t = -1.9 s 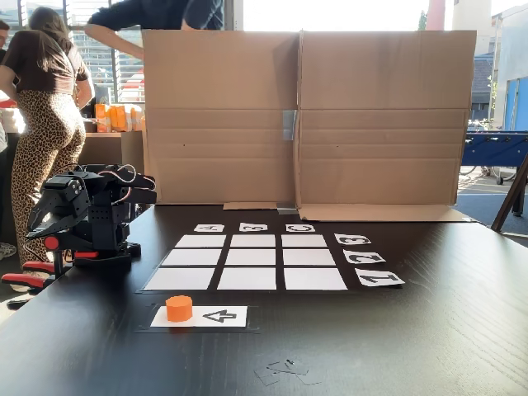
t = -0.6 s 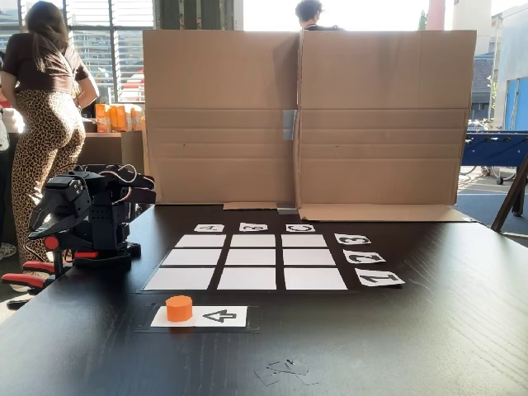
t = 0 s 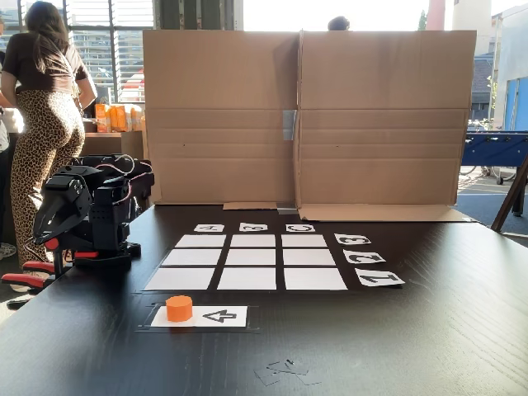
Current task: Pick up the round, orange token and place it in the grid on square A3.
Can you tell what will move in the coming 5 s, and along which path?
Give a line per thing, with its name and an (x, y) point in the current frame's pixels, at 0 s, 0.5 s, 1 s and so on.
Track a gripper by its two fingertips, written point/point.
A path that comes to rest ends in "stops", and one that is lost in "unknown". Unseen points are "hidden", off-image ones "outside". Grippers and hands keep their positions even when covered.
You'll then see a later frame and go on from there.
round orange token: (179, 309) (179, 309) (179, 309) (179, 309) (179, 309) (179, 309) (179, 309) (179, 309) (179, 309) (175, 293) (171, 277)
black robot gripper: (35, 243)/(34, 238) (58, 239)/(57, 235) (81, 235)/(80, 232) (104, 243)/(105, 241) (126, 256)/(134, 254) (144, 273)/(174, 270) (150, 287)/(191, 284) (158, 299)/(200, 296) (163, 306)/(206, 304) (160, 293)/(198, 289) (157, 279)/(189, 275)

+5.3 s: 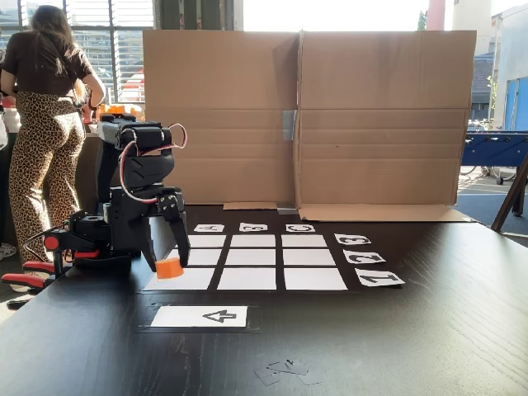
round orange token: (169, 268) (189, 227) (207, 203) (206, 202) (197, 215) (196, 229) (199, 232) (198, 234) (197, 236) stops
black robot gripper: (155, 271)/(184, 266) (177, 232)/(202, 225) (201, 207)/(214, 200) (204, 206)/(209, 200) (197, 219)/(200, 214) (196, 231)/(198, 227) (200, 236)/(200, 230) (213, 214)/(218, 201) (227, 193)/(235, 171) (240, 172)/(252, 142) (214, 120)/(218, 106)

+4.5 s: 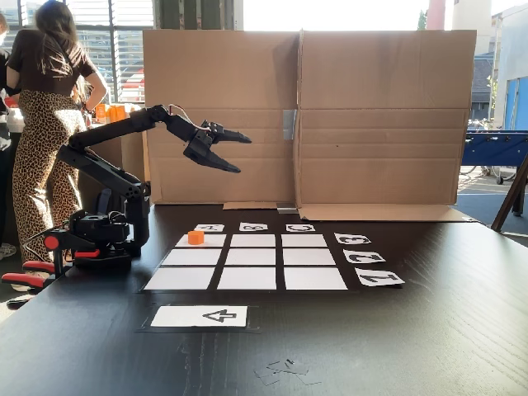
black robot gripper: (240, 172)/(252, 142) (214, 120)/(218, 106) (120, 120)/(116, 100) (37, 201)/(37, 195) (41, 229)/(40, 223) (42, 240)/(41, 234) stops

